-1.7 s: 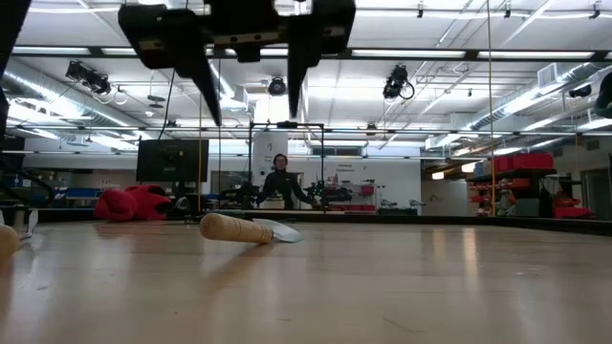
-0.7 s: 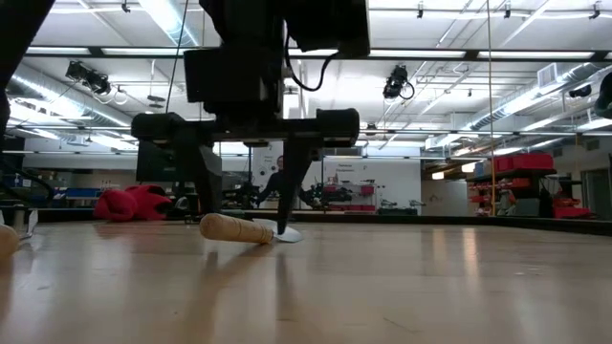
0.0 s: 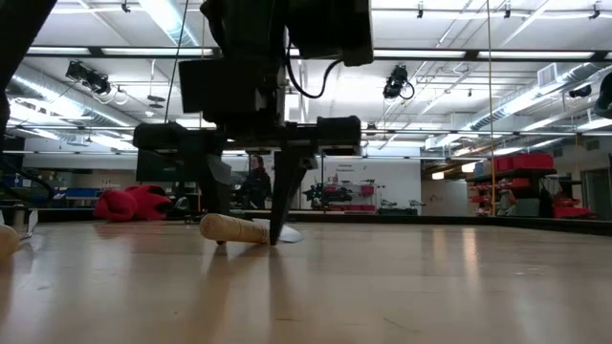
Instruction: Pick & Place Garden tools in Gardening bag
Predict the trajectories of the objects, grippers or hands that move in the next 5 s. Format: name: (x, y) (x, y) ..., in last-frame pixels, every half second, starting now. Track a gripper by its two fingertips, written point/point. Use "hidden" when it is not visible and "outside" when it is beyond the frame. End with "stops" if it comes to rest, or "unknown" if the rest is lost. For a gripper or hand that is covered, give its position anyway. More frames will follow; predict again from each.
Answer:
small trowel with wooden handle: (250, 229) (245, 229) (240, 229) (235, 224) (224, 209) (252, 155) (280, 100) (309, 46) (344, 21) (343, 16) (329, 10)
robot's left gripper: (272, 242)/(222, 242) (261, 244)/(224, 243) (253, 244)/(231, 243) (250, 243)/(232, 243) (233, 219)/(215, 218) (257, 151)/(238, 150) (299, 77)/(282, 76) (325, 41)/(313, 36) outside outside outside

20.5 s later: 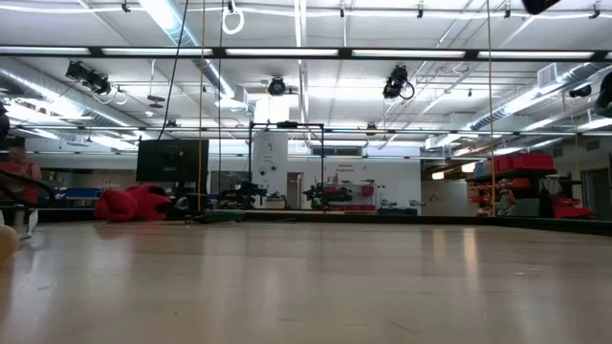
robot's left gripper: outside outside outside (275, 13)/outside (273, 53)/(255, 39) (230, 60)/(193, 42) (148, 69)/(77, 49) (102, 103)/(14, 85) (50, 164)/outside (33, 203)/outside (22, 250)/outside

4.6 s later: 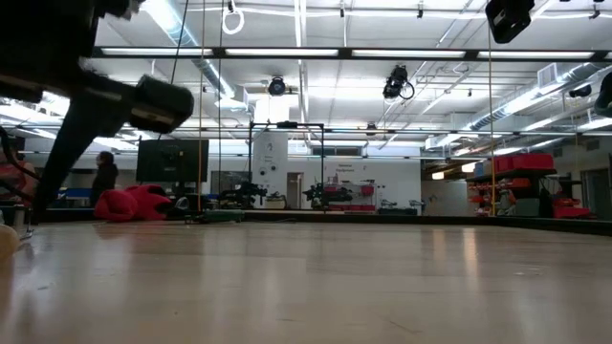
small rake with wooden handle: (11, 236) (11, 236) (7, 236) (4, 233) (3, 231) (3, 229) (31, 205) (129, 183) (214, 160) (240, 138) (240, 65)
robot's left gripper: (30, 217)/outside (20, 251)/outside outside outside outside outside (40, 219)/(2, 216) (147, 206)/(125, 205) (250, 158)/(238, 156) (269, 138)/(262, 135) (267, 61)/(262, 56)

